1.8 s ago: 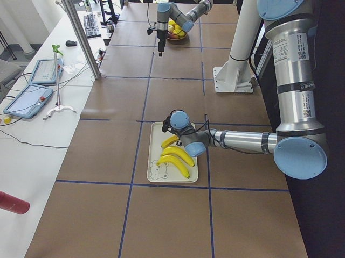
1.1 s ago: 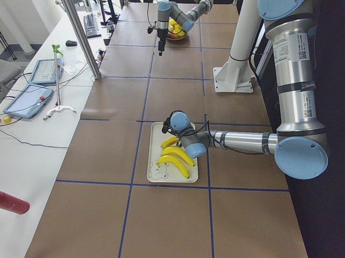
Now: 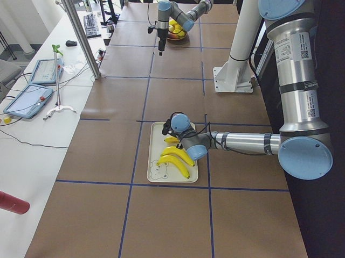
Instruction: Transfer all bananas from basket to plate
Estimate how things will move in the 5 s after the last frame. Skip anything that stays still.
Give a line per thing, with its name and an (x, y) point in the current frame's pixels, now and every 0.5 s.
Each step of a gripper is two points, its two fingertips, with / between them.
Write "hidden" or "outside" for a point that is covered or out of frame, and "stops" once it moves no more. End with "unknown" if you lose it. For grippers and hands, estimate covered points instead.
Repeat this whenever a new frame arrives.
robot's left gripper: (183, 145)/(187, 137) (177, 143)/(182, 131) (171, 143)/(177, 129) (160, 135)/(166, 123) (155, 118)/(158, 105) (155, 113)/(158, 100) (156, 112)/(159, 100) (156, 112)/(159, 99) (156, 112)/(159, 100) (155, 115)/(159, 103) (152, 117)/(156, 105)
robot's right gripper: (160, 55)/(162, 51) (160, 54)/(162, 50) (157, 47)/(159, 42) (160, 37)/(160, 31) (162, 29)/(161, 24) (164, 21)/(161, 16) stops

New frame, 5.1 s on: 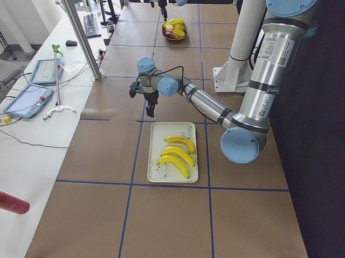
yellow banana: (174, 22) (174, 22) (174, 22) (174, 22) (173, 22) (173, 22) (170, 20) (168, 23) (165, 33) (162, 42) (160, 51)
robot's left gripper: (152, 117)/(156, 105) (152, 116)/(156, 104) (153, 116)/(156, 104) (153, 117)/(156, 104) (153, 117)/(156, 105) (153, 117)/(156, 105) (153, 117)/(156, 105) (153, 117)/(156, 105) (153, 116)/(156, 104) (153, 111)/(156, 99) (154, 101)/(159, 89)
robot's right gripper: (165, 21)/(163, 15) (168, 23)/(166, 17) (172, 24)/(169, 18) (174, 24)/(171, 19) (174, 24)/(172, 21) (174, 24)/(172, 21) (172, 21)/(171, 17) (166, 21)/(165, 17) (160, 30)/(161, 28) (159, 39)/(160, 38) (157, 50)/(158, 49)

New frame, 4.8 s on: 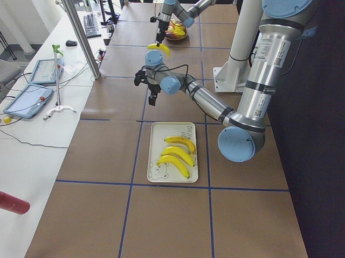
yellow banana: (160, 48) (161, 57) (163, 59) (165, 61) (167, 62) (168, 63) (170, 64) stops
robot's left gripper: (154, 105)/(158, 93) (155, 94)/(160, 81) (160, 84)/(166, 71) (167, 77)/(173, 63) (172, 71)/(177, 57) (174, 68)/(179, 54) (175, 68)/(180, 54) (178, 70)/(183, 57) (180, 70)/(185, 58) (181, 68)/(185, 59) (182, 67)/(184, 60)
robot's right gripper: (157, 46)/(159, 45) (158, 56)/(160, 55) (163, 59)/(165, 59) (165, 59)/(167, 60) (165, 59)/(167, 61) (169, 61)/(171, 62) stops

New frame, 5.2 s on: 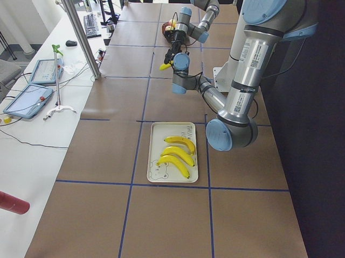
yellow banana: (171, 66) (172, 68) (172, 71) (167, 81) (162, 92) (160, 104) (164, 114) (169, 123) (174, 124) (173, 128) (174, 130)
robot's left gripper: (182, 67)/(185, 60) (183, 67)/(185, 61) (182, 69)/(184, 64) (177, 79)/(179, 74) (170, 89)/(172, 84) (167, 106)/(170, 100) (171, 115)/(174, 110) (179, 126)/(182, 120) (184, 126)/(188, 122) (183, 134)/(187, 129) (183, 131)/(187, 126)
robot's right gripper: (171, 60)/(173, 62) (169, 56)/(174, 62) (168, 59)/(172, 63) (166, 64)/(169, 63) (164, 60)/(167, 56) (164, 52)/(166, 46) (164, 48)/(165, 42) stops

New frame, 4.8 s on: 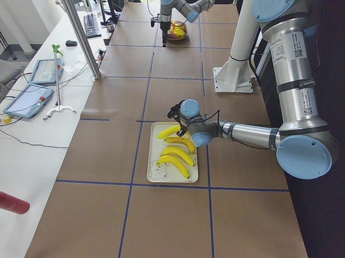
robot's left gripper: (183, 134)/(187, 129) (183, 129)/(187, 125) (187, 133)/(191, 129) (186, 132)/(192, 126) (181, 134)/(191, 124) (171, 142)/(178, 130) (158, 155)/(167, 143) (155, 185)/(164, 169) (156, 199)/(163, 181) (159, 193)/(164, 174) (161, 190)/(165, 171)
robot's right gripper: (164, 46)/(164, 40) (164, 46)/(164, 40) (164, 47)/(164, 40) (164, 47)/(164, 40) (163, 46)/(164, 40) (161, 38)/(161, 32) (161, 23)/(159, 17) (171, 10)/(167, 5) (174, 5)/(172, 0) stops

